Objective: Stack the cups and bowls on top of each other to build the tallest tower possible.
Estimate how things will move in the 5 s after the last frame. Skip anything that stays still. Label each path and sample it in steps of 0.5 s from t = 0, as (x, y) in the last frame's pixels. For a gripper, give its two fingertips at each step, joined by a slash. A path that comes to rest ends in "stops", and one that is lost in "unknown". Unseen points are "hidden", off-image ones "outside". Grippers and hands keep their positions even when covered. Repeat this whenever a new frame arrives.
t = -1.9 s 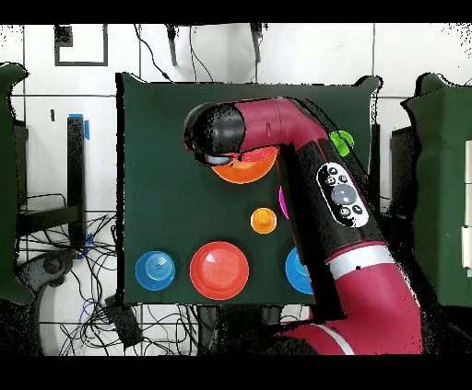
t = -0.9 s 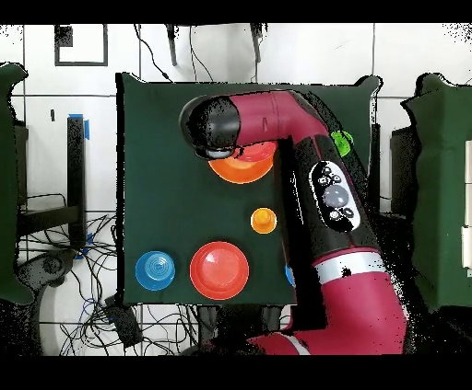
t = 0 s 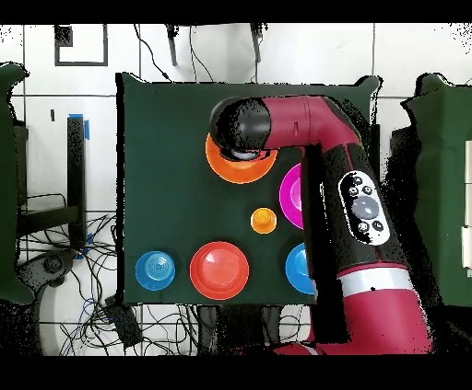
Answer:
gripper: (233, 132)/(249, 132) (241, 135)/(257, 136) (252, 144)/(266, 145) (250, 152)/(265, 153) (242, 158)/(258, 158) (241, 168)/(257, 169) (242, 183)/(257, 184) (245, 190)/(260, 191) (248, 193)/(263, 194) (248, 195)/(263, 196) (244, 197)/(259, 198)

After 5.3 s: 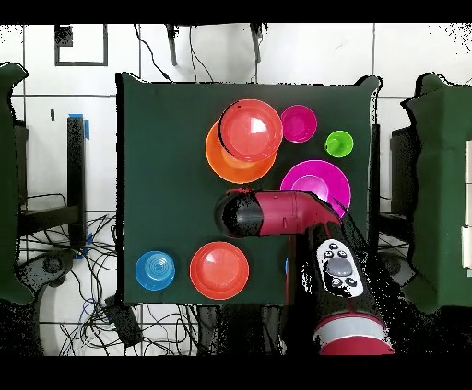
gripper: (242, 197)/(257, 198) (243, 204)/(257, 205) (248, 209)/(260, 210) (255, 205)/(255, 205) (255, 206)/(255, 206) (249, 206)/(263, 208) (248, 207)/(262, 208) (245, 211)/(259, 212) (242, 219)/(255, 220) (245, 221)/(252, 222) (251, 223)/(251, 223)

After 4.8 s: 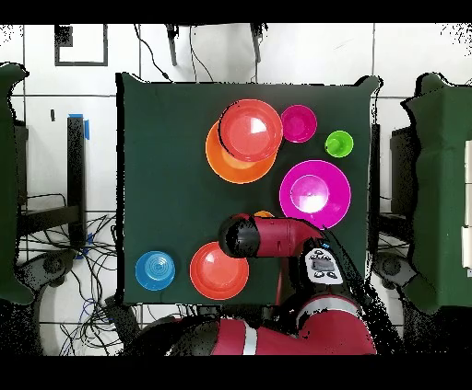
small orange cup: (263, 224) (264, 225) hidden hidden hidden (263, 213) hidden hidden hidden hidden hidden
gripper: (250, 222)/(250, 222) (251, 222)/(251, 222) (252, 223)/(252, 223) (251, 226)/(251, 226) (250, 222)/(250, 222) (250, 203)/(250, 203) (250, 181)/(250, 181) (248, 166)/(248, 166) (246, 162)/(246, 162) (245, 162)/(245, 162) (245, 159)/(245, 159)

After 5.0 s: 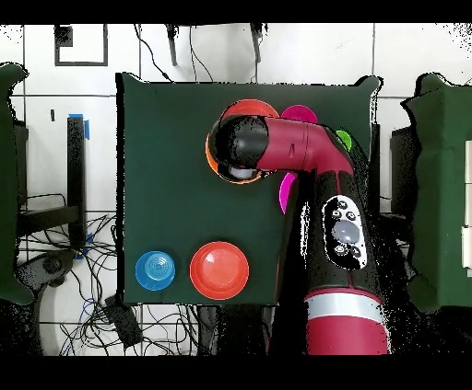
small orange cup: hidden hidden hidden hidden hidden hidden hidden hidden (250, 149) (252, 141) (254, 139)
shallow red bowl: (251, 130) (251, 131) (251, 130) (252, 132) (254, 137) (257, 141) (257, 141) (257, 144) (260, 153) stops
gripper: (245, 158)/(245, 158) (244, 153)/(244, 153) (238, 147)/(238, 147) (235, 150)/(235, 150) (234, 153)/(234, 153) (235, 147)/(235, 147) (236, 145)/(236, 145) (233, 149)/(233, 149) (232, 148)/(232, 148) (235, 141)/(235, 141) (237, 136)/(237, 136)

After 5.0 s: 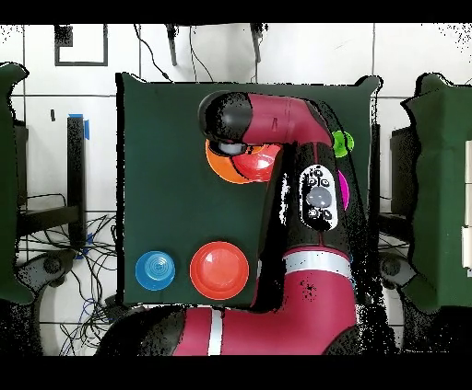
gripper: (237, 136)/(237, 136) (239, 137)/(239, 137) (236, 137)/(241, 138) (229, 136)/(245, 139) (229, 136)/(245, 139) (237, 138)/(241, 138) (239, 139)/(239, 139) (239, 139)/(239, 139) (240, 139)/(240, 139) (240, 139)/(240, 139) (233, 138)/(248, 141)

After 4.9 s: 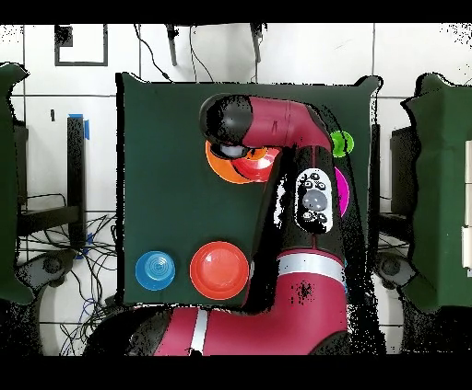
gripper: (235, 138)/(246, 140) (233, 138)/(248, 141) (233, 138)/(248, 141) (230, 137)/(245, 140) (229, 137)/(245, 140) (229, 135)/(245, 139) (233, 133)/(249, 137) (247, 124)/(264, 129) (255, 113)/(272, 119) (256, 109)/(273, 114) (250, 116)/(267, 122)

